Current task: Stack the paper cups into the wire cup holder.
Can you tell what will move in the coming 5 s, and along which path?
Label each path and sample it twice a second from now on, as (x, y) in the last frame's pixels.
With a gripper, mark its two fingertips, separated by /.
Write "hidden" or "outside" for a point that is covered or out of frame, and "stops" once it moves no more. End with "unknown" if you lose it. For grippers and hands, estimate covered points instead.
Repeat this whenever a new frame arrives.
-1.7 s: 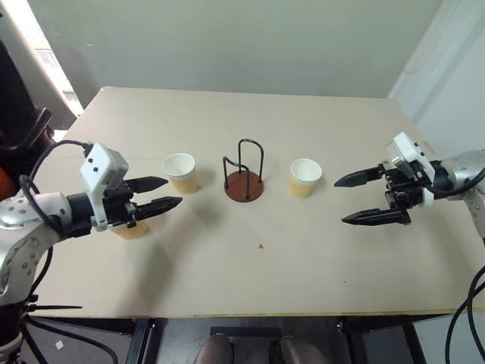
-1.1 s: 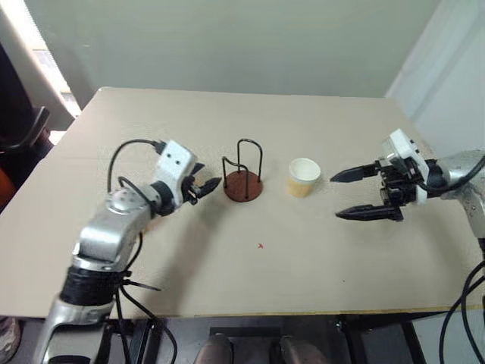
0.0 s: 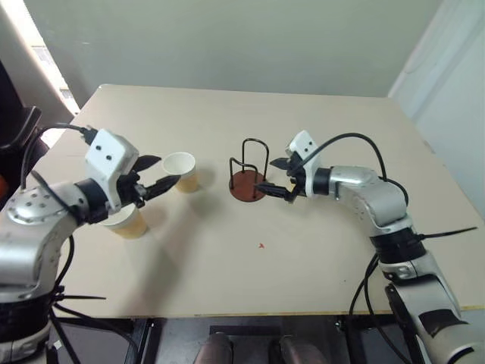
wire cup holder with round wooden base: (248, 174) (246, 176) (244, 179) (254, 217) (250, 240) (249, 243) (250, 244) (252, 244) (251, 243) (249, 242) (247, 241)
tan paper cup with white rim: (305, 178) hidden hidden (299, 175) (295, 175) (296, 176) (297, 176) (300, 176) (293, 180) (274, 189) (255, 198)
tan paper cup with white rim: (123, 218) (123, 215) (123, 213) (119, 214) (113, 217) (115, 217) (118, 217) (119, 217) (119, 215) hidden hidden
left gripper: (161, 158)/(181, 176) (168, 175)/(185, 194) (174, 192)/(188, 212) (181, 209)/(191, 231) (193, 221)/(201, 243) (196, 195)/(206, 217) (205, 161)/(218, 181) (206, 161)/(222, 182) (194, 160)/(209, 183) (192, 181)/(206, 204) (189, 202)/(203, 226)
right gripper: (269, 162)/(254, 187) (262, 167)/(253, 182) (255, 171)/(252, 178) (271, 210)/(271, 217) (267, 230)/(270, 245) (284, 196)/(287, 227) (305, 159)/(306, 193) (299, 175)/(298, 200) (296, 183)/(290, 198) (283, 190)/(274, 207) (269, 196)/(258, 217)

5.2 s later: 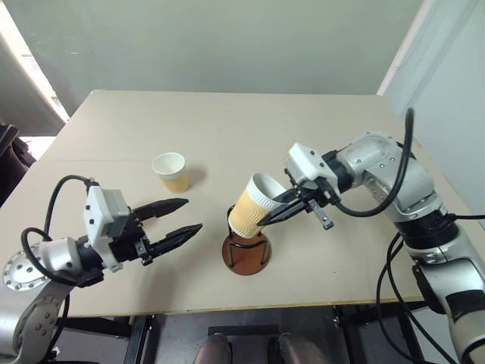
wire cup holder with round wooden base: (247, 241) (247, 241) (242, 243) (244, 242) (245, 242) (251, 241) (255, 241) (259, 242) stops
tan paper cup with white rim: (255, 205) (246, 237) (239, 240) (243, 239) (243, 239) (249, 238) (255, 238) (259, 238) stops
tan paper cup with white rim: hidden hidden (108, 220) (110, 216) (113, 202) (177, 163) (222, 179) (247, 189) (255, 193) (254, 207) (264, 230)
left gripper: (189, 200)/(202, 224) (186, 197)/(200, 221) (98, 179)/(117, 204) (108, 196)/(121, 220) (121, 205)/(127, 213) (176, 173)/(188, 183) (218, 186)/(226, 199) (242, 192)/(248, 209) (249, 196)/(255, 213) (249, 212)/(252, 228) (248, 221)/(236, 240)
right gripper: (267, 203)/(256, 224) (254, 218)/(266, 239) (258, 114)/(264, 152) (234, 123)/(232, 160) (235, 129)/(231, 166) (283, 175)/(292, 215) (309, 177)/(318, 217) (321, 171)/(327, 213) stops

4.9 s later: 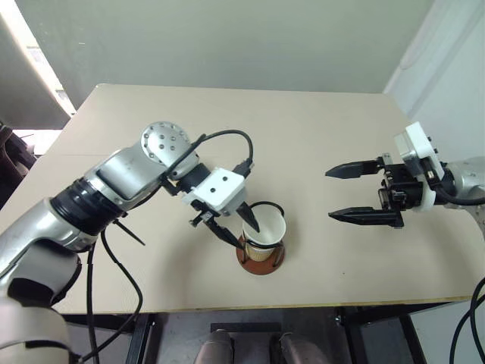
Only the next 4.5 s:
tan paper cup with white rim: hidden hidden (183, 168) (184, 165) (222, 165) (273, 183) (266, 199) (267, 216) (266, 226) (266, 227)
left gripper: (259, 232)/(244, 249) (206, 178)/(203, 203) (176, 152)/(180, 179) (183, 162)/(187, 177) (217, 164)/(222, 176) (261, 183)/(266, 198) (259, 200)/(261, 213) (262, 206)/(251, 226) (221, 212)/(210, 241) (166, 224)/(166, 258)
right gripper: (325, 174)/(327, 215) (315, 173)/(321, 214) (311, 175)/(318, 216) (316, 178)/(322, 219) (330, 173)/(335, 214) (349, 170)/(354, 213) (352, 174)/(356, 217) (351, 172)/(354, 216) (344, 176)/(349, 213) (346, 183)/(352, 213)

